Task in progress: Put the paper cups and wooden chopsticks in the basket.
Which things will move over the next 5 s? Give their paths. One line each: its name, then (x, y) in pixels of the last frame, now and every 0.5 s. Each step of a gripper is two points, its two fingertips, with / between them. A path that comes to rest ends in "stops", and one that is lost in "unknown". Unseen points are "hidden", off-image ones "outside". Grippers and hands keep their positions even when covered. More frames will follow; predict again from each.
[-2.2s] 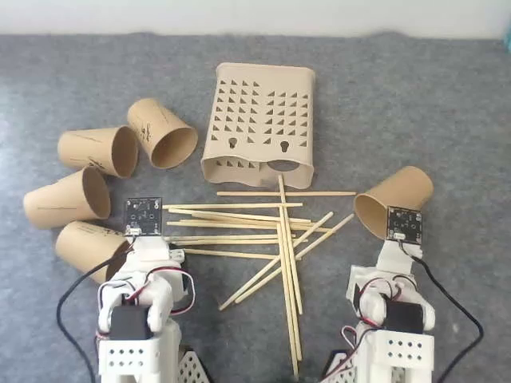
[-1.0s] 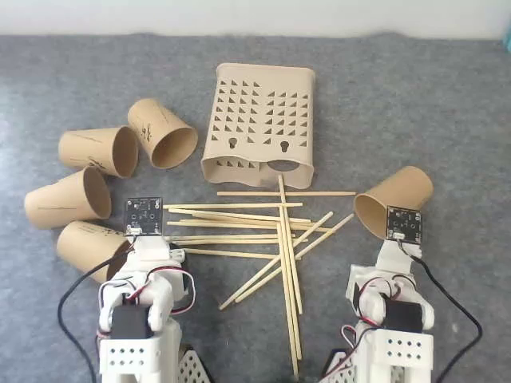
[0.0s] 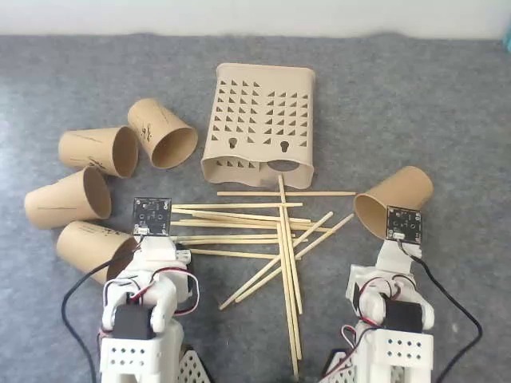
beige plastic basket: (259, 125) (259, 125) (259, 125) (259, 125) (259, 125) (259, 125) (259, 124) (268, 122) (276, 113) (278, 102) (278, 93)
brown paper cup: (392, 203) (392, 203) (392, 203) (392, 203) (396, 197) (402, 189) stops
wooden chopstick: (291, 244) (291, 244) (291, 244) (291, 244) (291, 244) (291, 244) (291, 244) (293, 241) (313, 244) (331, 248) (341, 249)
wooden chopstick: (232, 206) (232, 206) (232, 206) (232, 206) (232, 206) (232, 206) (232, 206) (232, 207) (231, 213) stops
left gripper: (178, 270)/(170, 270) (147, 238)/(139, 239) (133, 209)/(123, 211) (155, 191)/(143, 192) (201, 174)/(178, 175) (227, 162)/(192, 164) (227, 158)/(201, 158) (228, 151)/(213, 149) (230, 127)/(220, 128) (231, 104)/(221, 105) (232, 87)/(222, 88)
right gripper: (365, 279)/(373, 281) (378, 257)/(387, 259) (386, 233)/(396, 234) (390, 216)/(401, 218) (394, 213)/(406, 216) (398, 214)/(409, 217) (395, 218)/(406, 222) stops

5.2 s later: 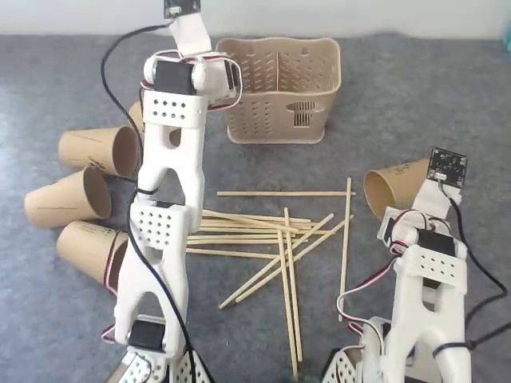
beige plastic basket: (279, 89) (282, 101) (280, 109) (275, 114) (270, 120) stops
left gripper: (232, 80)/(223, 81) (236, 87)/(227, 87) (239, 93)/(221, 94) (241, 98)/(210, 102) (243, 103)/(198, 109) (204, 148)/(157, 160) (198, 207)/(152, 219) (201, 222)/(160, 235) stops
right gripper: (393, 219)/(404, 223) (393, 219)/(404, 223) (393, 220)/(404, 223) (392, 221)/(403, 224) (391, 222)/(403, 225) (385, 227)/(396, 229) (356, 211)/(370, 211) (335, 212)/(355, 211) (337, 208)/(357, 207) (339, 204)/(359, 204) (341, 204)/(352, 205)

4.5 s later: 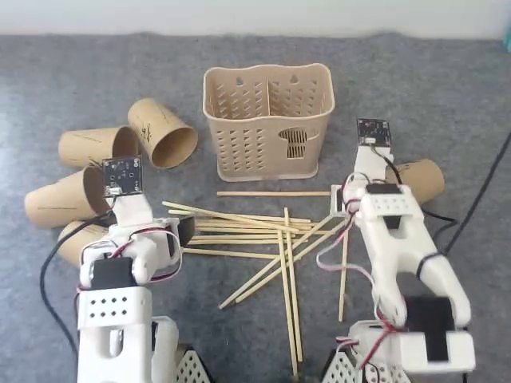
wooden chopstick: (345, 250) (343, 254) (364, 218) (373, 146) (364, 68) (336, 56) (332, 154) (340, 221) (341, 238) (342, 253) (346, 262)
left gripper: (201, 222)/(160, 235) (202, 220)/(160, 232) (202, 219)/(161, 231) (202, 219)/(161, 232) (202, 219)/(161, 232) (198, 215)/(158, 228) (196, 211)/(157, 225) stops
right gripper: (339, 204)/(359, 204) (341, 204)/(352, 205) (368, 168)/(376, 170) (384, 101)/(394, 102) (382, 29)/(395, 29) (350, 1)/(363, 2) (337, 94)/(347, 95) (341, 165)/(351, 166) (341, 181)/(350, 182) (339, 191)/(351, 194) (349, 186)/(368, 189)

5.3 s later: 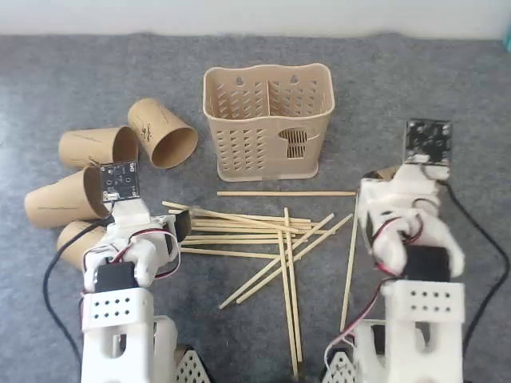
brown paper cup: (403, 189) (403, 189) (406, 188) (421, 177) (441, 148) (384, 87) (315, 58) (308, 69) (304, 82) (300, 96) (297, 104)
left gripper: (196, 211)/(157, 225) (196, 211)/(157, 225) (196, 211)/(157, 225) (196, 211)/(157, 225) (196, 211)/(157, 225) (196, 211)/(157, 225) (196, 211)/(157, 225) (196, 211)/(157, 225) (191, 210)/(152, 225) (186, 209)/(148, 224) (172, 217)/(134, 231)
right gripper: (369, 175)/(391, 176) (384, 184)/(408, 182) (386, 187)/(407, 180) (416, 180)/(426, 177) (457, 156)/(468, 156) (407, 101)/(418, 103) (341, 70)/(352, 73) (332, 78)/(343, 81) (353, 120)/(371, 124) (374, 162)/(399, 167) (382, 205)/(409, 210)

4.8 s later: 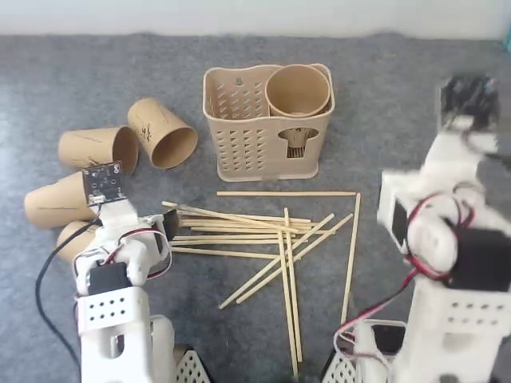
brown paper cup: (99, 252) (99, 252) (99, 248) (103, 241) (128, 229) (166, 194) (207, 151) (243, 123) (279, 95) (299, 88) (297, 98)
brown paper cup: (69, 199) (69, 199) (68, 198) (67, 196) (68, 202) (69, 214) hidden hidden hidden (69, 231) (69, 231)
left gripper: (184, 208)/(145, 224) (154, 229)/(116, 241) (133, 243)/(104, 249) (118, 248)/(103, 251) (124, 239)/(113, 241) (156, 206)/(143, 210) (192, 159)/(178, 165) (228, 129)/(215, 134) (264, 98)/(252, 103) (286, 62)/(259, 74) (194, 74)/(150, 103)
right gripper: (386, 188)/(415, 193) (375, 231)/(399, 235) (370, 249)/(392, 251) (370, 249)/(392, 251) (370, 249)/(391, 251) stops

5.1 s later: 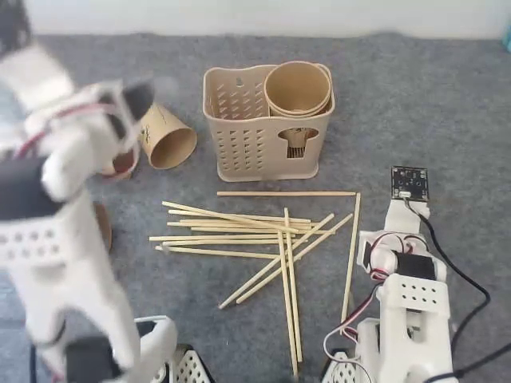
brown paper cup: (69, 231) (69, 231) (69, 231) (69, 231) (76, 220) (94, 192) (131, 146) (203, 81) (262, 55) (277, 70) (291, 85)
left gripper: (164, 84)/(118, 116) (108, 188)/(74, 213) (96, 216)/(70, 236) (95, 226)/(75, 241) (96, 223)/(81, 235) (100, 203)/(87, 213) (125, 158)/(112, 168) (188, 87)/(175, 98) (243, 45)/(227, 58) (257, 37)/(234, 55) (272, 29)/(241, 53)

